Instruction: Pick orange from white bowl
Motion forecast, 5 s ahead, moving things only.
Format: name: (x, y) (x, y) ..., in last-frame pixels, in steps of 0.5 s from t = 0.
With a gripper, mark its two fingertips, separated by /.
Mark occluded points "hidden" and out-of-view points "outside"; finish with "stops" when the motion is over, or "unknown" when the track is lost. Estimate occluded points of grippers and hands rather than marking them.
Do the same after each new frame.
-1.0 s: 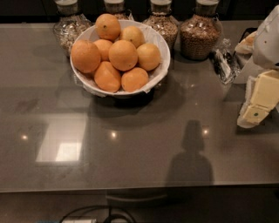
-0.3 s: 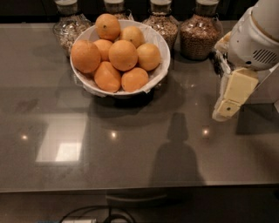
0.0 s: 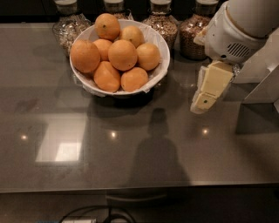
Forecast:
robot gripper with cream fingers: (196, 110)/(196, 40) (182, 106)/(181, 35) (170, 101)/(173, 30) (144, 87)/(160, 23) (121, 72)/(144, 17) (121, 71)/(144, 18) (123, 66)/(141, 21) (122, 68)/(141, 20) (119, 70)/(137, 21) (117, 73)/(136, 23) (115, 76)/(136, 25)

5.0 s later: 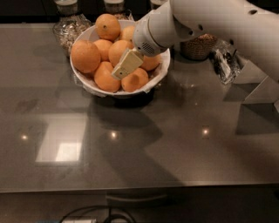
robot gripper with cream fingers: (115, 76)/(136, 25) (115, 75)/(135, 27) (115, 74)/(134, 28) (114, 72)/(132, 30) (113, 73)/(131, 32) (112, 74)/(130, 35) (112, 76)/(129, 37) (113, 73)/(129, 39) (114, 70)/(129, 40) (114, 70)/(129, 40) (110, 71)/(125, 39)

